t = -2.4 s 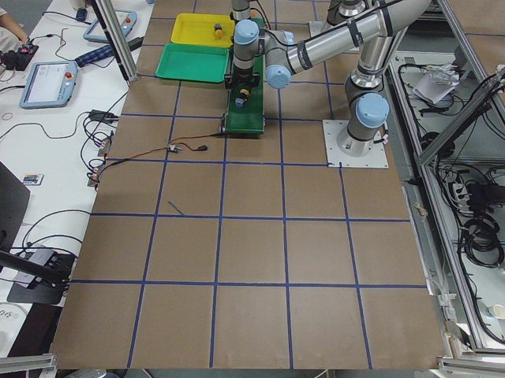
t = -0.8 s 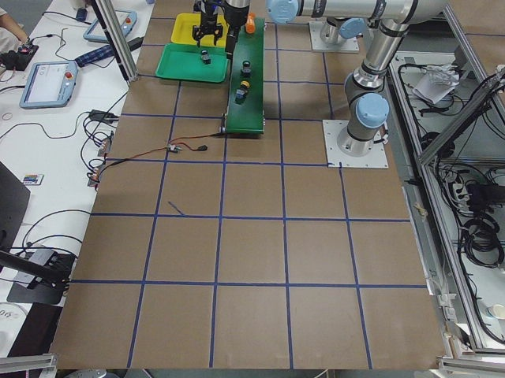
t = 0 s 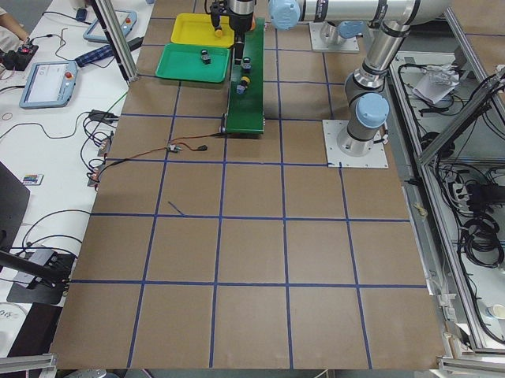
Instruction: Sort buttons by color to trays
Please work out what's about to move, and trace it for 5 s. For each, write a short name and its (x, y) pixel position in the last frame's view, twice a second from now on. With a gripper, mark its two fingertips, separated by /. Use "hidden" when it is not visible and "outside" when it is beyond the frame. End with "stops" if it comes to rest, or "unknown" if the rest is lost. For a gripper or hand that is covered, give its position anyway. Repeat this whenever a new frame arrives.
dark green-capped push button: (246, 64) (246, 62) (246, 60) (247, 58) (247, 56) (248, 54) (248, 52) (248, 50) (241, 40) (226, 23) (217, 25)
yellow-capped push button: (243, 84) (243, 82) (243, 80) (244, 77) (244, 75) (244, 72) (244, 70) (244, 68) (245, 66) (245, 63) (245, 61)
orange cylinder: (251, 21) (251, 20) hidden hidden hidden hidden (272, 21) stops
robot's right gripper: (230, 19)/(247, 16) (240, 24)/(257, 21) (239, 36)/(257, 33) (241, 47)/(258, 44) (241, 50)/(258, 46) (240, 53)/(257, 49) (241, 54)/(258, 50) (245, 55)/(256, 52) (242, 47)/(249, 45) (223, 26)/(230, 24) (213, 32)/(219, 30)

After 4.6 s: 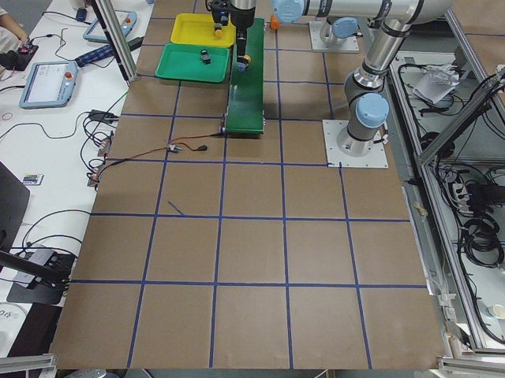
dark green-capped push button: (224, 20) (216, 26) (213, 35) (214, 47) (214, 57) stops
yellow-capped push button: (245, 63) (245, 61) (245, 58) (245, 56) (245, 53) (245, 51) (245, 48) (246, 46) (246, 45) (248, 43) (245, 39)
robot's right gripper: (221, 24)/(227, 22) (212, 32)/(218, 30) (211, 33)/(217, 31) (210, 43)/(215, 40) (210, 52)/(218, 50) (209, 42)/(225, 38) (225, 35)/(242, 32) (236, 41)/(253, 38) (240, 46)/(257, 42) (244, 49)/(260, 44) (247, 48)/(254, 45)

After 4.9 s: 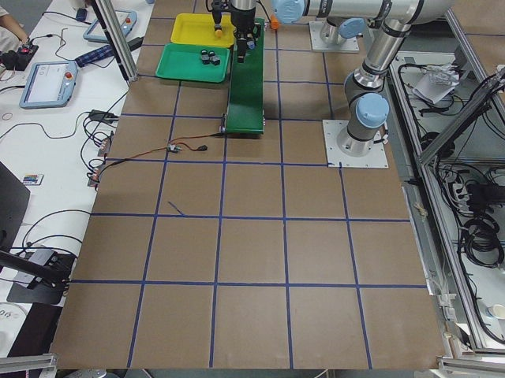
yellow-capped push button: (249, 43) (236, 31) (224, 19) (217, 23) (212, 32) (209, 36) stops
robot's right gripper: (248, 49)/(256, 46) (241, 42)/(248, 39) (224, 25)/(231, 23) (210, 28)/(216, 26) (206, 16)/(219, 11) outside outside outside outside stops

